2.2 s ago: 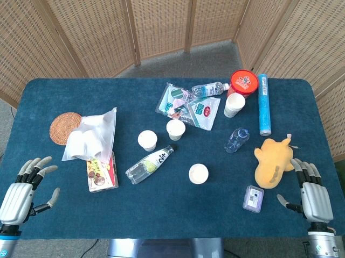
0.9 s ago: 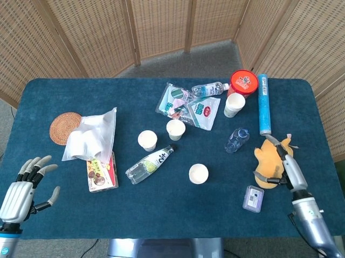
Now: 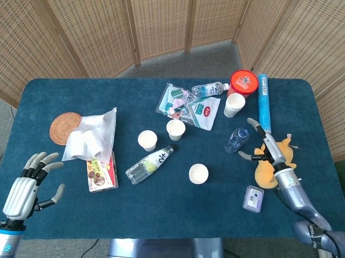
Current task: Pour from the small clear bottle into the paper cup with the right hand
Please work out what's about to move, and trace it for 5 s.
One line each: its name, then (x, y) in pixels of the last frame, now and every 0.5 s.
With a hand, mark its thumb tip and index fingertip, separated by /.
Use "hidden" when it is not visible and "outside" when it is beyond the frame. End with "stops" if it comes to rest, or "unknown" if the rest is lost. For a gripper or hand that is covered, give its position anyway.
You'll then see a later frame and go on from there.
small clear bottle: (237, 140) (237, 140) (236, 139) (236, 140) (237, 140) (237, 140) (237, 140) (236, 141) (236, 143) (236, 145) (236, 147)
left robot hand: (63, 184)/(64, 164) (61, 185)/(60, 164) (57, 187)/(56, 166) (58, 187)/(57, 166) (58, 187)/(57, 166) (58, 188)/(57, 166) (55, 189)/(53, 167) (53, 189)/(52, 167) (53, 189)/(51, 168) (53, 189)/(51, 167) (53, 187)/(52, 165)
right robot hand: (239, 152)/(248, 119) (230, 150)/(238, 120) (227, 149)/(236, 118) (229, 148)/(238, 117) (231, 147)/(240, 117) (233, 146)/(243, 118) (228, 148)/(237, 120) (224, 145)/(229, 125) (223, 144)/(226, 135) (222, 148)/(227, 141) (222, 154)/(228, 143)

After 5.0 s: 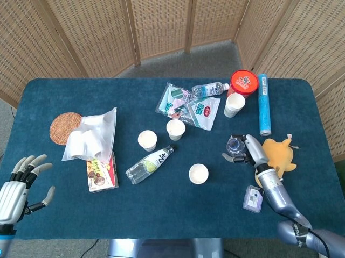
small clear bottle: (236, 147) (228, 157) (225, 158) (223, 158) (221, 160) (222, 159) (224, 159) stops
left robot hand: (53, 187)/(52, 165) (50, 187)/(49, 164) (49, 187)/(48, 164) (49, 185)/(48, 163) (49, 183)/(46, 158) stops
right robot hand: (222, 154)/(228, 143) (216, 164)/(220, 150) (215, 164)/(217, 149) (216, 165)/(215, 148) (213, 168)/(210, 151) (214, 169)/(209, 152) (216, 169)/(210, 152) stops

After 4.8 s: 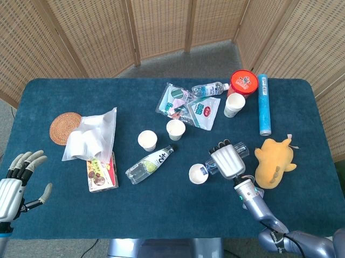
small clear bottle: (226, 159) (227, 157) (227, 157) (224, 159) (221, 156) (216, 148) (215, 141) (215, 138) (215, 140) (216, 142) (217, 143)
right robot hand: (217, 170)/(210, 152) (218, 169)/(211, 151) (218, 168)/(211, 151) (216, 169)/(210, 151) (211, 164)/(210, 147) (204, 154)/(207, 140) (200, 145)/(206, 133) (200, 142)/(205, 134) (202, 140)/(205, 134) (204, 140)/(206, 129) (204, 140)/(205, 118)

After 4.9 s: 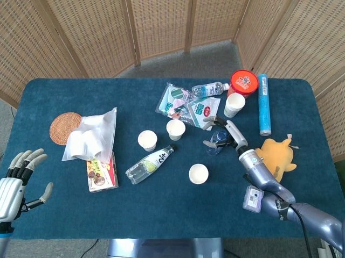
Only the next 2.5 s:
left robot hand: (51, 183)/(47, 156) (50, 183)/(46, 156) (47, 185)/(42, 158) (42, 190)/(38, 163) (43, 195)/(38, 169) (44, 197)/(39, 173)
right robot hand: (203, 142)/(204, 120) (206, 135)/(208, 110) (227, 133)/(229, 113) (255, 149)/(257, 133) (278, 168)/(282, 153) (292, 179)/(296, 164)

